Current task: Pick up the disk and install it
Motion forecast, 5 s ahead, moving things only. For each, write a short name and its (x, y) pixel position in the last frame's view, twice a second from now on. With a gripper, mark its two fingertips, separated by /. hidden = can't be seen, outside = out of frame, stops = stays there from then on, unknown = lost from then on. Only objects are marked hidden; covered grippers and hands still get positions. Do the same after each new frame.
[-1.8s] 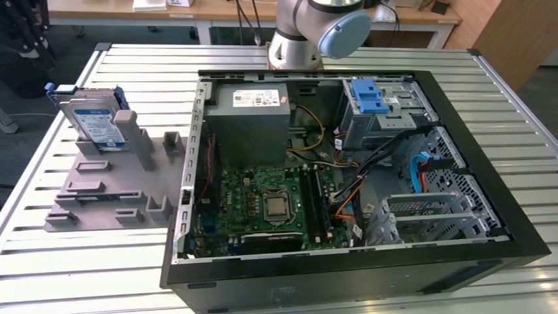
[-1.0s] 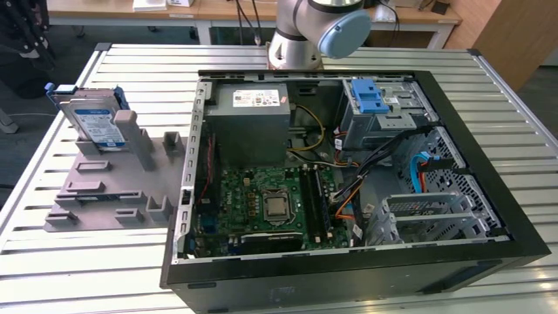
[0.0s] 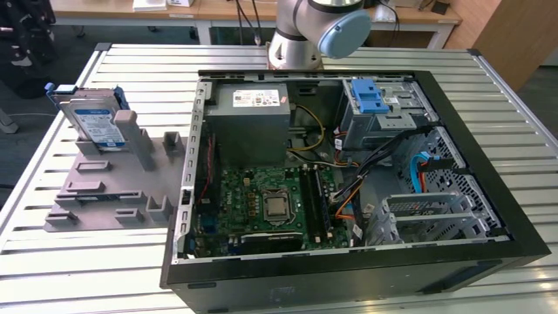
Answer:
gripper: (54, 61)/(43, 75) (58, 58)/(40, 80) (61, 60)/(42, 85) (63, 64)/(44, 89) (64, 68)/(46, 92) (67, 70)/(49, 95) (67, 71)/(49, 95) (67, 72)/(50, 96) (68, 73)/(51, 98) stops

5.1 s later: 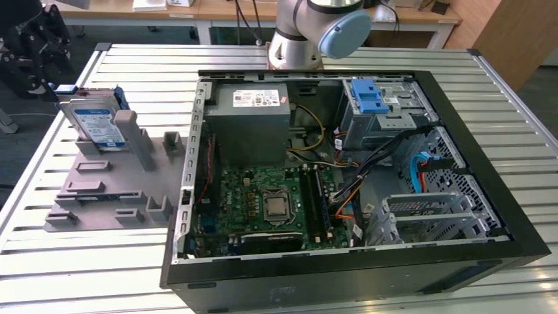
gripper: (70, 76)/(53, 101) (70, 77)/(53, 101) (71, 77)/(54, 102) (72, 78)/(55, 102) (72, 79)/(56, 104) (72, 80)/(57, 105) (72, 81)/(57, 106) (73, 83)/(58, 108) (74, 85)/(60, 110) (76, 88)/(62, 112) (77, 89)/(64, 113)

